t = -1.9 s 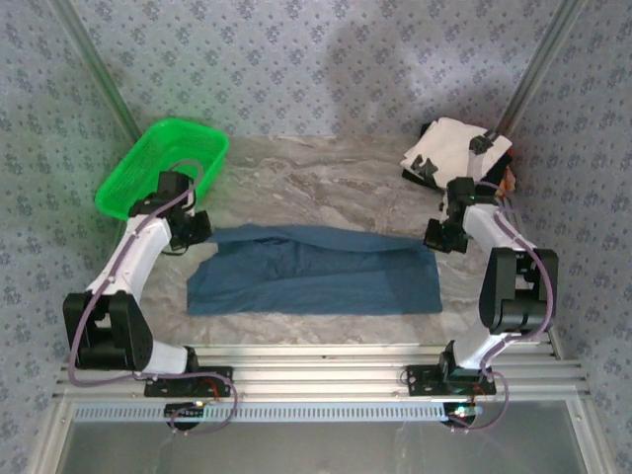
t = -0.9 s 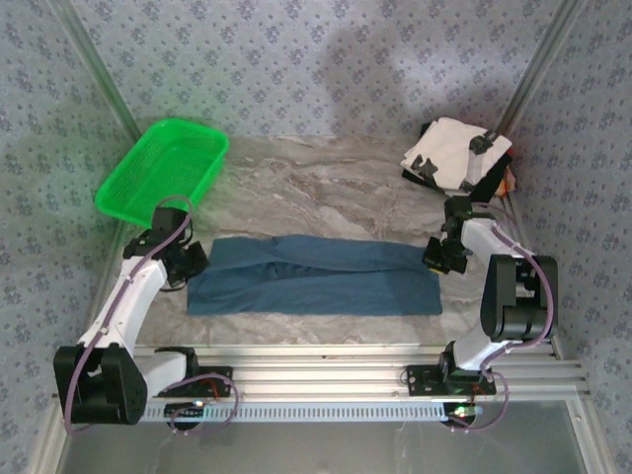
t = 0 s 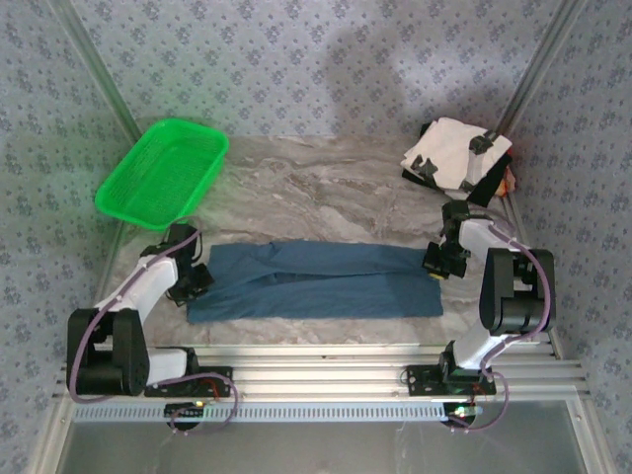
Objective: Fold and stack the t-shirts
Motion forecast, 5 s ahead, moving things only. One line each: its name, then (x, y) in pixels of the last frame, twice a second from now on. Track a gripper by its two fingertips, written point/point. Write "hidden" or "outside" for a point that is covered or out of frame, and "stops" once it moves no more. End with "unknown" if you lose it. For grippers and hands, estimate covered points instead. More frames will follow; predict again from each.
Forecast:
blue t-shirt: (313, 281) (313, 281) (313, 281) (313, 280) (315, 274) (317, 269) (319, 264) stops
robot's left gripper: (199, 293)/(199, 293) (183, 283)/(205, 268) (201, 250)/(220, 238) (211, 246)/(225, 237) (216, 238)/(217, 238) (211, 238)/(211, 238) (209, 235)/(209, 235) (201, 224)/(219, 213) (235, 227)/(252, 223) (250, 242)/(264, 242) (254, 248)/(258, 248)
robot's right gripper: (434, 274)/(435, 275) (428, 268)/(448, 276) (421, 248)/(445, 258) (416, 249)/(436, 258) (431, 246)/(432, 247) (438, 239)/(438, 239) (441, 238)/(443, 238) (431, 218)/(455, 229) (402, 227)/(428, 236) (393, 227)/(419, 234) (394, 227)/(421, 234)

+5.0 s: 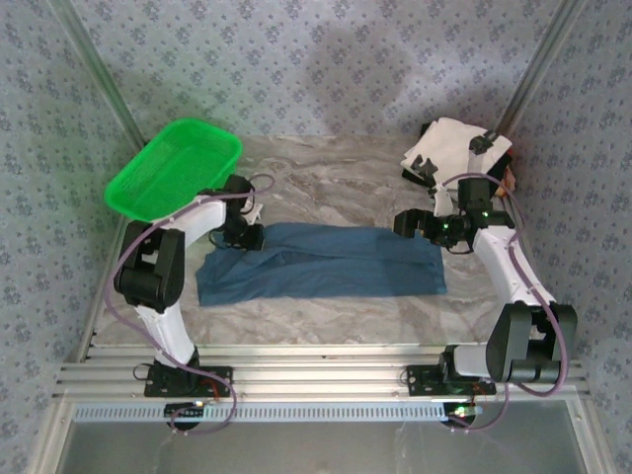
blue t-shirt: (319, 263) (319, 263) (319, 263) (324, 256) (324, 246) (320, 246) (320, 247) (320, 247) (320, 247) (315, 238) (328, 219)
robot's left gripper: (254, 248)/(258, 248) (265, 272)/(270, 274) (250, 259)/(267, 256) (255, 253)/(265, 249) (263, 206)/(274, 205) (274, 170)/(289, 169) (271, 196)/(286, 192) (288, 185)/(302, 180) (282, 213)/(296, 207) (279, 195)/(293, 190) (318, 185)/(332, 184)
robot's right gripper: (394, 227)/(421, 234) (395, 227)/(421, 235) (380, 226)/(409, 232) (380, 253)/(406, 260) (359, 268)/(384, 279) (335, 277)/(359, 293) (350, 246)/(374, 260) (357, 254)/(381, 266) (362, 260)/(386, 272) (358, 265)/(383, 275) (351, 273)/(375, 282)

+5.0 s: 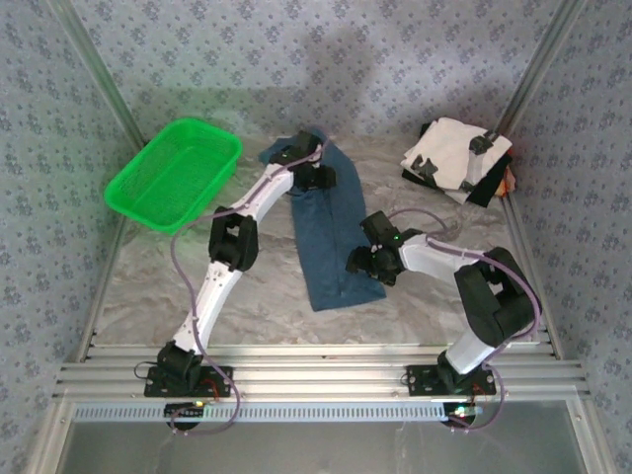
blue t-shirt: (328, 219) (318, 250) (314, 262) (313, 257) (309, 244) (312, 235) stops
robot's left gripper: (318, 185)/(331, 183) (304, 212)/(322, 211) (296, 159)/(315, 154) (307, 178)/(322, 172) (299, 155)/(313, 143) (288, 119)/(306, 105) (277, 175)/(303, 163) (273, 315)/(292, 304) (275, 322)/(291, 311) (277, 324)/(292, 315) (288, 322)/(289, 321)
robot's right gripper: (352, 273)/(376, 282) (341, 304)/(367, 313) (339, 282)/(364, 291) (328, 266)/(352, 276) (316, 265)/(341, 274) (320, 260)/(344, 267) (322, 253)/(351, 262) (344, 310)/(365, 320) (339, 310)/(359, 319) (339, 318)/(358, 325) (345, 324)/(345, 324)

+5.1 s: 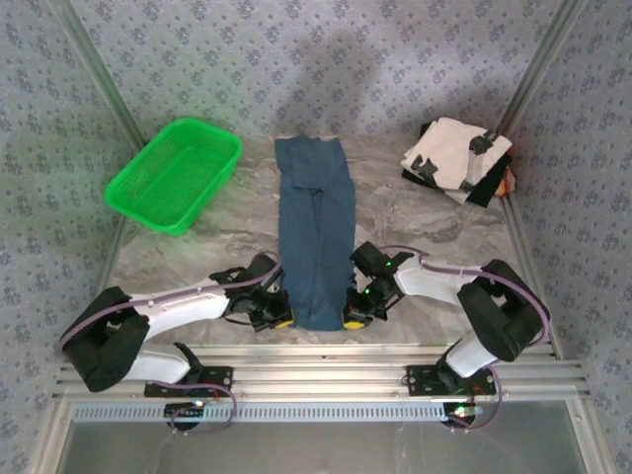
blue t-shirt: (316, 233) (315, 244) (313, 235) (310, 213) (310, 209) (312, 206) stops
robot's left gripper: (290, 321)/(290, 321) (282, 336)/(282, 336) (284, 307)/(284, 307) (274, 245)/(274, 245) (277, 217)/(277, 217) (279, 213)/(279, 213) (266, 162)/(280, 149) (271, 208)/(272, 207) (284, 216)/(285, 216) (281, 184)/(295, 175) (268, 250)/(285, 235)
robot's right gripper: (346, 325)/(347, 325) (351, 337)/(352, 337) (343, 311)/(344, 311) (337, 242)/(337, 243) (345, 220)/(345, 220) (345, 216)/(346, 216) (349, 168)/(362, 179) (339, 204)/(340, 205) (327, 212)/(327, 212) (333, 183)/(338, 189) (336, 243)/(350, 255)

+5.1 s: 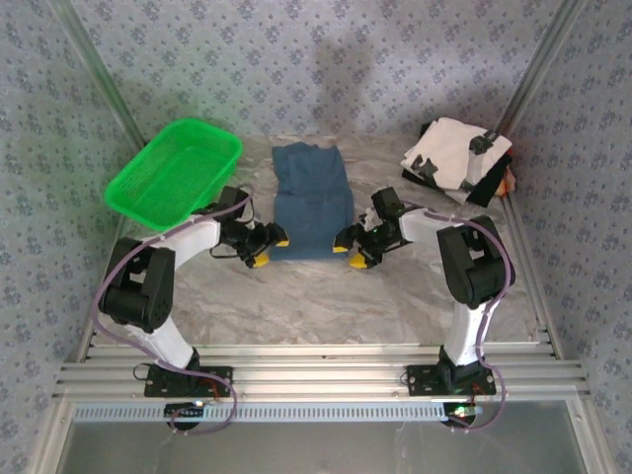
blue t-shirt: (311, 202) (311, 202) (310, 215) (309, 244) (311, 253) (309, 235) (310, 231) (310, 225) (310, 215) (311, 208) (311, 206)
robot's left gripper: (269, 258)/(285, 243) (274, 261)/(290, 246) (280, 262)/(280, 262) (268, 308)/(268, 308) (269, 294)/(269, 294) (264, 252)/(264, 252) (269, 217)/(269, 217) (271, 204)/(271, 204) (275, 191)/(275, 191) (263, 184)/(274, 169) (267, 147)/(274, 140)
robot's right gripper: (335, 250)/(349, 262) (334, 246)/(347, 258) (340, 255)/(340, 256) (341, 305)/(341, 306) (345, 302)/(346, 303) (339, 241)/(340, 241) (341, 213)/(341, 214) (339, 204)/(340, 204) (340, 196)/(341, 197) (345, 172)/(351, 184) (356, 149)/(357, 152)

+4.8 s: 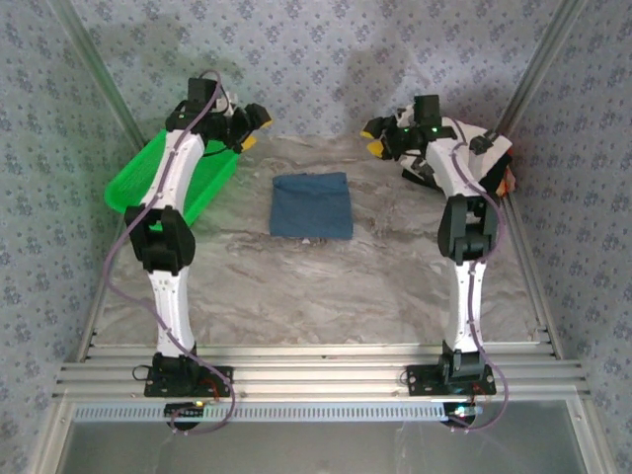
blue t-shirt: (311, 206) (311, 206) (313, 205) (314, 203) (314, 202) (314, 202) (314, 202) (314, 202) (313, 202) (313, 202) (373, 173)
robot's left gripper: (256, 140)/(270, 123) (283, 184)/(285, 182) (285, 181)/(287, 179) (273, 167)/(284, 156) (264, 167)/(279, 152) (276, 195)/(291, 182) (281, 207)/(297, 195) (281, 208)/(297, 197) (282, 208)/(297, 197) (270, 182)/(287, 169) (250, 171)/(266, 157)
robot's right gripper: (361, 134)/(367, 147) (334, 182)/(334, 182) (332, 179)/(333, 180) (332, 168)/(337, 178) (348, 161)/(367, 174) (344, 203)/(365, 212) (335, 201)/(356, 209) (331, 202)/(351, 209) (336, 204)/(342, 207) (340, 200)/(341, 200) (390, 160)/(391, 160)

